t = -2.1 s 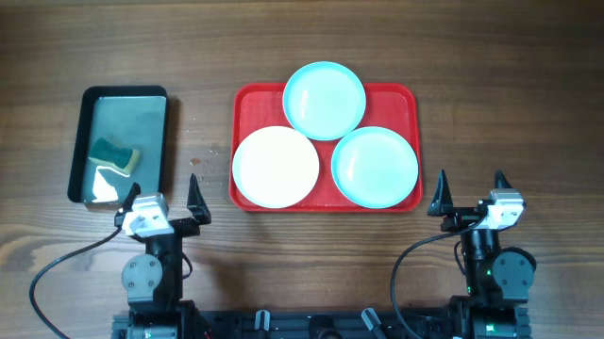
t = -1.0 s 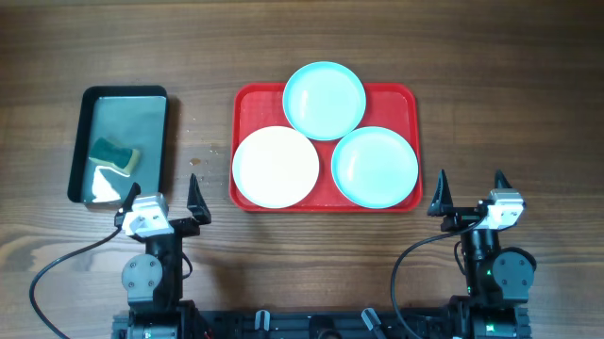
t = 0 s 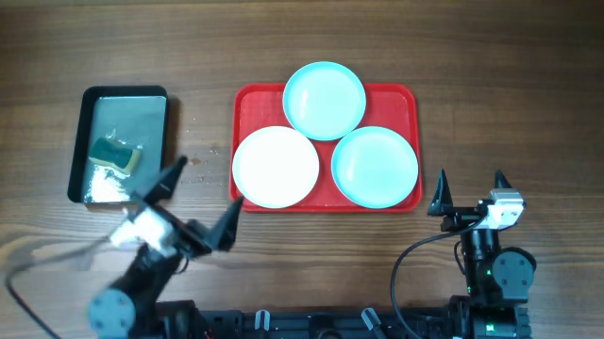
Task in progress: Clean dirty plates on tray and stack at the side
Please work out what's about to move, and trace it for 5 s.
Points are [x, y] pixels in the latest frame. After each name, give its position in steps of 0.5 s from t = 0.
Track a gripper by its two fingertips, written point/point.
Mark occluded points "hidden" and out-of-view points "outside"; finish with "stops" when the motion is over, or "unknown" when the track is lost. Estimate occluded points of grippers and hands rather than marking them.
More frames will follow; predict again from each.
robot's left gripper: [186, 154]/[237, 189] [171, 88]/[215, 78] [86, 138]/[113, 96] [103, 168]/[127, 132] [119, 173]/[133, 149] [115, 173]/[133, 140] [112, 155]/[113, 153] [119, 183]/[139, 146] [112, 175]/[132, 139] [117, 159]/[120, 154] [103, 131]/[103, 131]

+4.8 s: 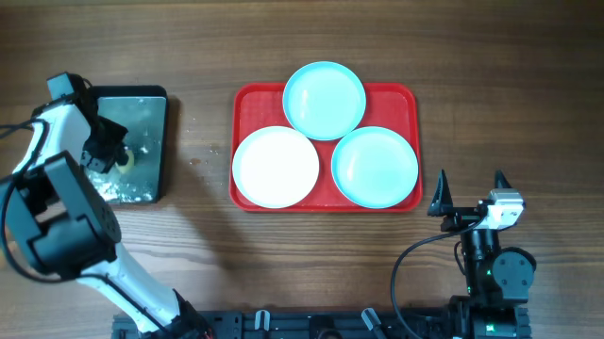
green and yellow sponge: [118, 157] [109, 129] [128, 149] [117, 134] [103, 108] [88, 78] [73, 49] [215, 105] [278, 152] [285, 161] [285, 161]
robot's left gripper: [118, 157]/[118, 157] [100, 117]/[100, 117] [114, 120]/[115, 120] [95, 103]/[95, 103] [71, 72]/[72, 72] [61, 50]/[61, 50] [107, 111]/[107, 111] [221, 107]/[221, 107] [292, 161]/[292, 161] [274, 158]/[285, 155] [234, 133]/[279, 117]
robot's right gripper: [442, 171]/[495, 171] [442, 171]/[495, 171] [442, 171]/[495, 171] [442, 171]/[495, 171] [442, 171]/[495, 171] [442, 171]/[495, 171] [442, 171]/[495, 171] [442, 171]/[495, 171] [442, 171]/[495, 171] [438, 170]/[490, 167] [461, 139]/[520, 123]

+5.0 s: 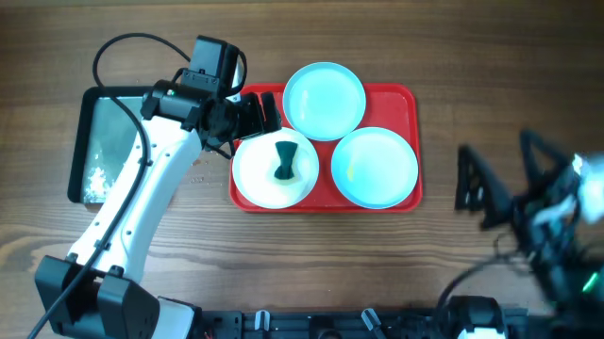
green and yellow sponge: [285, 161] [285, 161] [285, 161] [285, 161] [285, 161] [286, 161] [287, 160] [288, 160] [284, 160] [266, 160] [266, 155]
robot's left gripper: [234, 133]/[279, 117] [224, 136]/[267, 120] [222, 136]/[263, 122] [221, 137]/[263, 122] [221, 138]/[263, 123] [220, 142]/[263, 127] [246, 162]/[272, 152] [279, 163]/[303, 157] [284, 158]/[285, 158] [252, 164]/[252, 164] [256, 152]/[256, 152]
robot's right gripper: [461, 139]/[520, 123] [370, 100]/[392, 99] [316, 143]/[329, 142] [311, 153]/[324, 151] [310, 154]/[320, 153] [311, 154]/[317, 153] stops

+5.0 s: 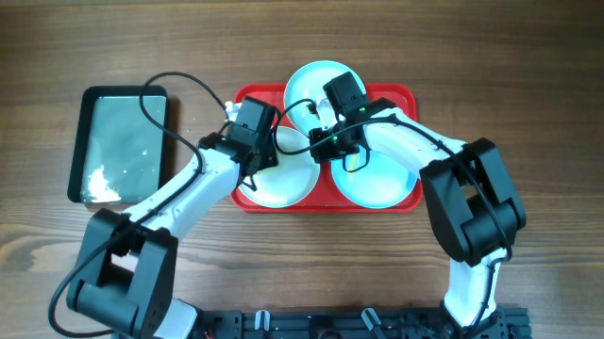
green and yellow sponge: [266, 155] [277, 153] hidden [153, 158] [153, 158] [156, 159] [156, 159] [156, 159] [156, 159] [157, 159] [165, 157]
white plate: [277, 166] [277, 166] [277, 167] [281, 133] [277, 102] [284, 88] [349, 94] [412, 104] [462, 111] stops
mint green plate: [325, 100] [325, 100] [325, 100] [325, 100] [325, 100] [325, 100] [325, 100] [325, 100] [325, 100] [321, 102] [295, 119]
robot's left gripper: [256, 152]/[256, 152] [274, 151]/[274, 151] [222, 142]/[223, 142] [151, 151]/[151, 151] [143, 152]/[143, 152] [144, 152]/[144, 151] [145, 151]/[145, 151] [145, 152]/[145, 151] [145, 151]/[145, 151] [145, 151]/[145, 151] [150, 152]/[150, 152]
robot's right gripper: [313, 154]/[313, 154] [314, 153]/[314, 153] [313, 155]/[313, 155] [326, 111]/[326, 110] [295, 77]/[295, 77] [281, 70]/[281, 69] [428, 70]/[428, 70] [500, 110]/[501, 111] [468, 65]/[492, 74] [351, 94]/[373, 95] [334, 112]/[337, 111]

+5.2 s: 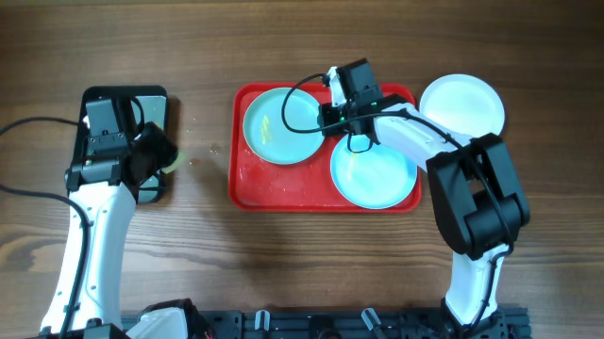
green and yellow sponge: [168, 156] [211, 140] [257, 141] [277, 144] hidden [264, 145] hidden hidden hidden hidden hidden
mint green plate: [284, 125] [285, 128] [286, 134] [280, 147] [277, 148] [277, 149] [282, 145] [288, 118] [318, 94] [365, 82] [412, 71]
robot's left gripper: [160, 148]/[160, 148] [204, 136]/[204, 136] [252, 140]/[252, 140] [276, 143]/[276, 142] [237, 151]/[237, 151] [268, 136]/[269, 136] [211, 128]/[211, 128] [145, 149]/[145, 149] [139, 153]/[139, 153] stops
robot's right gripper: [320, 120]/[328, 118] [320, 116]/[325, 115] [320, 124]/[320, 124] [312, 133]/[313, 133] [310, 134]/[311, 134] [310, 134]/[310, 134] [310, 134]/[311, 134] [310, 81]/[311, 81] [280, 66]/[280, 66] [317, 82]/[318, 82] [398, 71]/[399, 71]

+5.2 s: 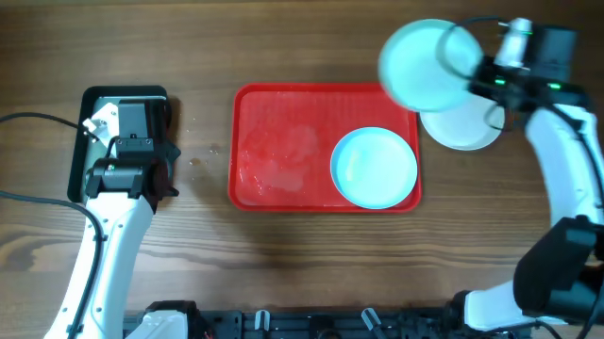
green and yellow sponge: hidden hidden hidden hidden hidden hidden hidden [273, 148] [286, 152] [275, 157] [266, 161]
mint green plate: [431, 66] [449, 91] [462, 111] stops
light blue plate: [374, 168] [374, 168] [374, 168] [374, 168] [369, 168] [348, 166] [338, 155] [299, 153] [299, 163] [296, 163] [293, 164]
robot's left gripper: [142, 153]/[142, 152] [143, 149]/[143, 149] [143, 149]/[143, 149] [145, 149]/[145, 148] [145, 148]/[145, 148] [146, 148]/[147, 148] [174, 136]/[174, 136] [269, 146]/[269, 146] [287, 150]/[287, 150] [298, 158]/[298, 158] [249, 152]/[249, 152]
robot's right gripper: [482, 75]/[482, 75] [501, 109]/[503, 111] [466, 101]/[486, 114] [385, 133]/[405, 133] [388, 149]/[407, 149] [385, 162]/[398, 164] [376, 160]/[377, 160] [339, 151]/[339, 151] [339, 160]/[339, 160] stops

